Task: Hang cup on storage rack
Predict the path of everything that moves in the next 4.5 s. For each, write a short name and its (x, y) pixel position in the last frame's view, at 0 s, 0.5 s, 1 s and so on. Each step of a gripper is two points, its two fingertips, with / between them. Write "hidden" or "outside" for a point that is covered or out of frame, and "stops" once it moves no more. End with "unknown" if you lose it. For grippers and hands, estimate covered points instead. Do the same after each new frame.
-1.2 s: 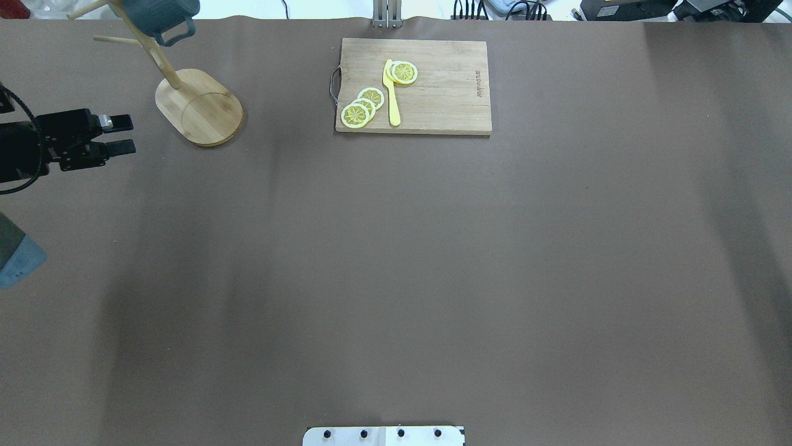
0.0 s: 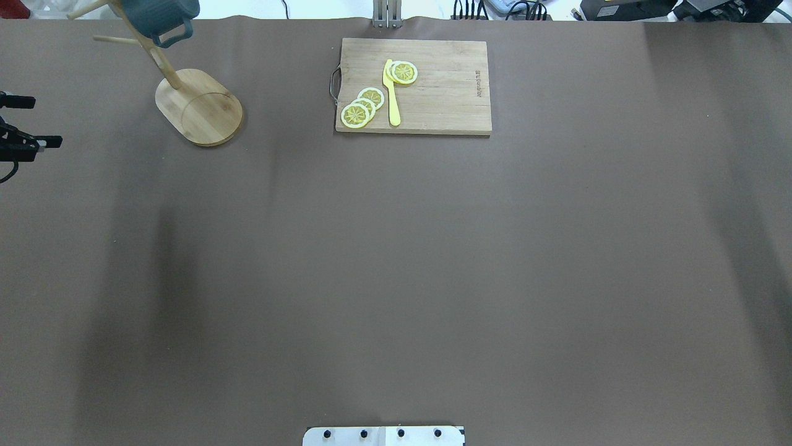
robot's left gripper: (35, 105)/(60, 141) outside/(0, 134) outside outside outside outside stops

